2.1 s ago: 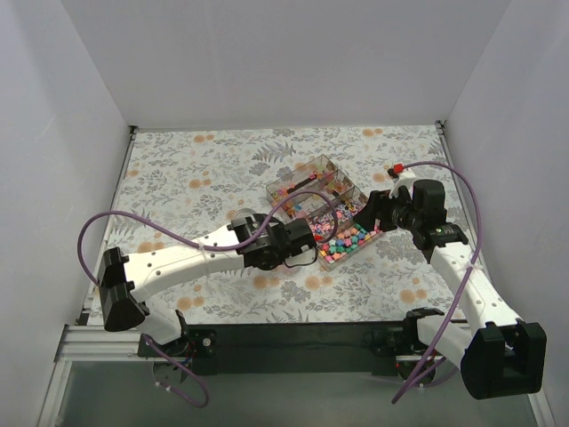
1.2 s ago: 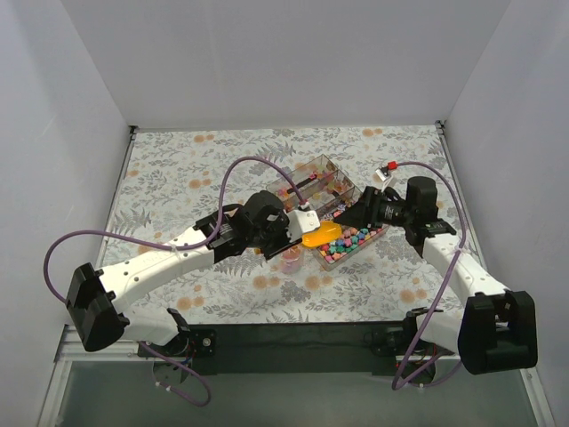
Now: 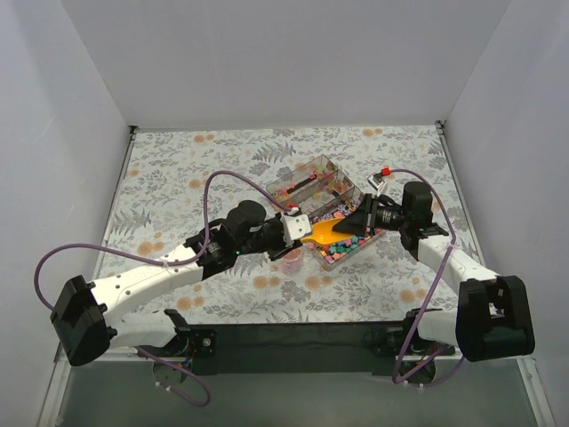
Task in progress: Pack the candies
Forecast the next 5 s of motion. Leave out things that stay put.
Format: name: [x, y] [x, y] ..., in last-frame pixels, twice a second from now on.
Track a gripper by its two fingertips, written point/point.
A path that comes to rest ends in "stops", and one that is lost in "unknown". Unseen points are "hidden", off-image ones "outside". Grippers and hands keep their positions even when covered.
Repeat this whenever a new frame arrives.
yellow scoop: [313, 236] [311, 236] [310, 237] [309, 236] [305, 230] [300, 235] [298, 221] [301, 221] [304, 223] stops
robot's left gripper: [301, 236]/[303, 245] [301, 237]/[303, 246] [300, 238]/[302, 246] [298, 238]/[301, 245] [292, 228]/[295, 236] [287, 236]/[290, 243] [285, 220]/[290, 226] [291, 218]/[295, 224] stops
robot's right gripper: [333, 226]/[333, 227] [332, 227]/[332, 228] [332, 229]/[332, 229] [332, 229]/[333, 230] [339, 216]/[344, 219] [358, 202]/[373, 203] [366, 203]/[383, 204] [363, 198]/[379, 197] [361, 197]/[374, 195] [362, 199]/[369, 197] [364, 198]/[364, 198]

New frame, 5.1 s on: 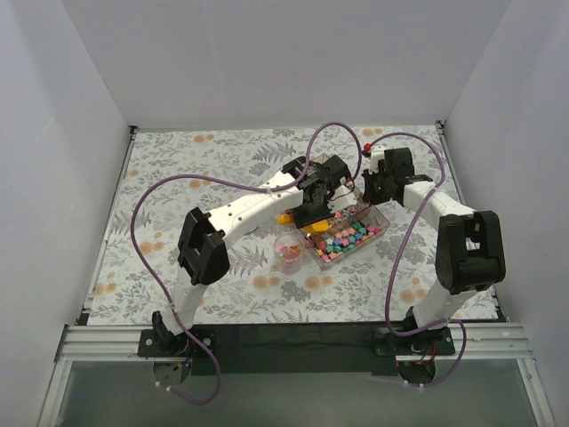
yellow scoop: [309, 222] [309, 220] [311, 219] [318, 219] hidden [325, 216] stops
robot's left gripper: [296, 219]/[298, 227] [294, 217]/[297, 225] [289, 218]/[292, 225] [302, 219]/[303, 226] [320, 213]/[322, 221] [309, 215]/[312, 223] [304, 218]/[306, 225] [301, 217]/[303, 225] [302, 219]/[305, 226] [312, 215]/[314, 222] [308, 219]/[310, 225]

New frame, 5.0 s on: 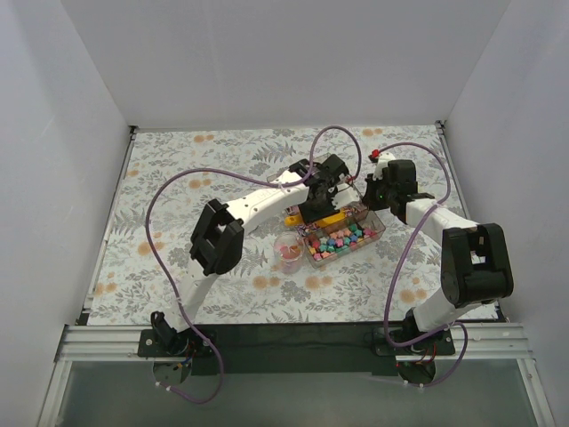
yellow scoop: [321, 216] [321, 214] [324, 214] [320, 212] [319, 210] [324, 207] [326, 210] [317, 211] [307, 212] [285, 224] [262, 238]
robot's left gripper: [308, 219]/[310, 226] [309, 216]/[312, 222] [315, 218]/[318, 224] [312, 217]/[316, 223] [307, 216]/[310, 222] [318, 205]/[321, 211] [311, 215]/[314, 221] [311, 209]/[314, 215] [294, 213]/[298, 220] [263, 218]/[266, 226] [240, 238]/[242, 246]
robot's right gripper: [362, 200]/[362, 200] [361, 196]/[361, 196] [364, 196]/[364, 196] [362, 195]/[362, 195] [356, 193]/[356, 193] [354, 195]/[354, 195] [354, 196]/[354, 196] [353, 198]/[354, 198] [349, 200]/[363, 196] [353, 210]/[368, 207] [353, 219]/[368, 216]

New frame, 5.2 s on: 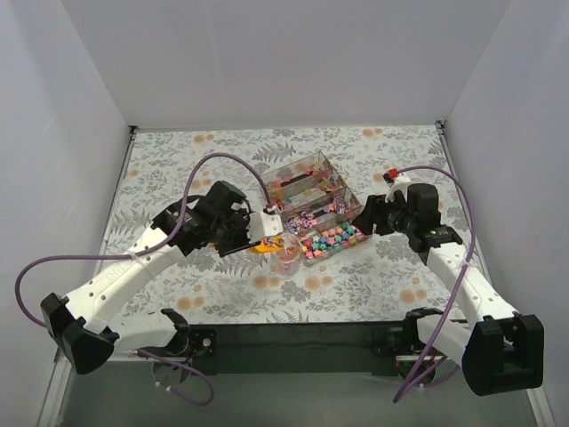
yellow scoop: [252, 244] [262, 246] hidden hidden hidden [313, 230] hidden hidden hidden [314, 236] [310, 237]
small clear jar: [285, 255] [285, 255] [285, 255] [285, 255] [285, 255] [285, 256] [279, 259] [274, 262] stops
robot's left gripper: [240, 239]/[241, 247] [245, 239]/[246, 248] [254, 238]/[254, 247] [252, 239]/[252, 248] [259, 229]/[261, 237] [298, 229]/[301, 238] [296, 224]/[297, 232] [275, 235]/[276, 243] [286, 231]/[287, 239] [300, 226]/[302, 235] [298, 224]/[300, 232]
robot's right gripper: [353, 221]/[368, 218] [353, 223]/[368, 220] [353, 223]/[369, 220] [352, 223]/[367, 220] [351, 224]/[366, 221] [353, 224]/[367, 222] [359, 225]/[375, 223] [359, 224]/[373, 222] [346, 214]/[356, 212] [326, 229]/[333, 227] [333, 224]/[344, 221]

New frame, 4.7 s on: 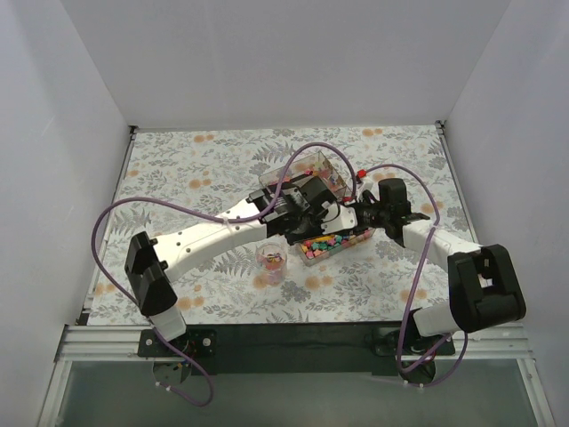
yellow scoop: [314, 236] [309, 237] [303, 238] [307, 240] [310, 241] [312, 241] [318, 239] [324, 237] [327, 236] [330, 233] [332, 224]
robot's left gripper: [299, 226]/[301, 235] [299, 224]/[301, 232] [292, 229]/[292, 237] [295, 231]/[295, 239] [303, 234]/[303, 242] [301, 238]/[302, 246] [310, 237]/[312, 244] [312, 236]/[314, 243] [314, 235]/[316, 242] [321, 231]/[325, 238] [314, 223]/[318, 229]
robot's right gripper: [324, 229]/[332, 227] [343, 214]/[358, 211] [360, 213]/[376, 211] [361, 208]/[378, 204] [365, 212]/[376, 209] [366, 213]/[366, 213] [364, 214]/[364, 214] [360, 215]/[365, 214] [357, 211]/[373, 207] [364, 204]/[382, 201] [366, 201]/[385, 198]

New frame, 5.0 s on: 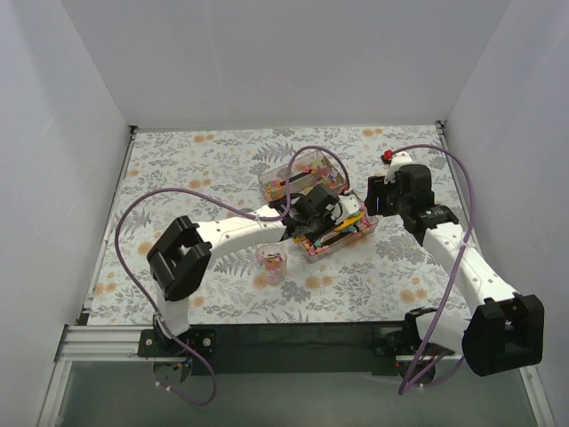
yellow scoop: [333, 225] [323, 212] [284, 228] [260, 247] [249, 253] hidden hidden hidden [261, 252] stops
robot's left gripper: [316, 225]/[320, 231] [299, 217]/[303, 224] [256, 233]/[260, 241] [229, 252]/[231, 260] [213, 248]/[215, 257] [218, 248]/[218, 257] [219, 243]/[219, 252] [224, 243]/[223, 252] [230, 244]/[229, 252] stops
robot's right gripper: [366, 202]/[384, 199] [366, 202]/[385, 199] [362, 204]/[380, 199] [360, 210]/[378, 205] [360, 211]/[378, 206] stops

